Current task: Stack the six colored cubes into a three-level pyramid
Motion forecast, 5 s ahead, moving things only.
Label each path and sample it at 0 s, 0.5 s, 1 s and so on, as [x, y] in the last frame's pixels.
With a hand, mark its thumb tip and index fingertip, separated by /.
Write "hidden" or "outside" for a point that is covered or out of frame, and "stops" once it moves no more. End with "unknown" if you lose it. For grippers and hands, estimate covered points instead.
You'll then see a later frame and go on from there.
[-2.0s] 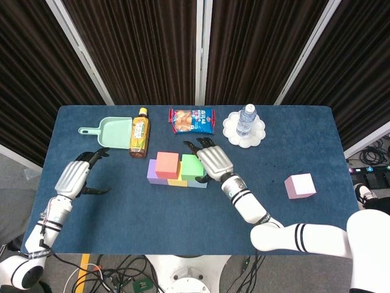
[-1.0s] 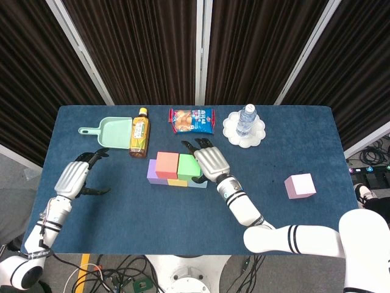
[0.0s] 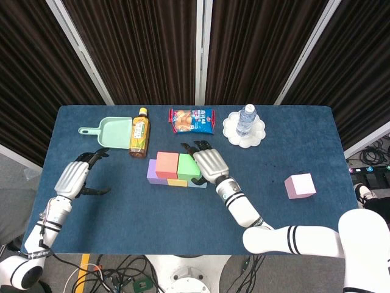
pink cube: [300, 186] [300, 186] [300, 186] [300, 186] [288, 183] [259, 176] [246, 174] [244, 175] [242, 169] [215, 154] [180, 159]
left robot hand: [110, 189]/[110, 148] [104, 187]/[101, 146] [105, 186]/[104, 146] [107, 186]/[105, 145] [105, 185]/[102, 143] [101, 183]/[98, 142] [83, 187]/[77, 146] [63, 197]/[53, 157] [62, 203]/[53, 163] [64, 206]/[55, 166] [63, 207]/[55, 167]
right robot hand: [192, 179]/[181, 143] [223, 173]/[215, 133] [286, 185]/[288, 145] [300, 197]/[296, 158] [292, 196]/[285, 160] [262, 186]/[254, 153] [251, 184]/[241, 151] [249, 183]/[237, 152] [246, 179]/[236, 145] [220, 165]/[210, 126] [182, 170]/[172, 131]

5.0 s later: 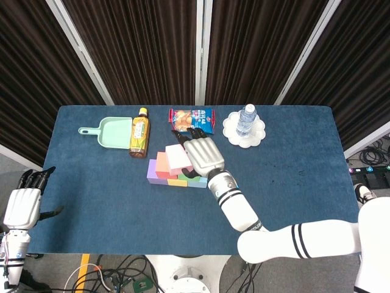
robot's right hand: [184, 157] [182, 155] [179, 152] [178, 154] [181, 157] [184, 153] [182, 156] [180, 156] [180, 156] [179, 157] [177, 152]

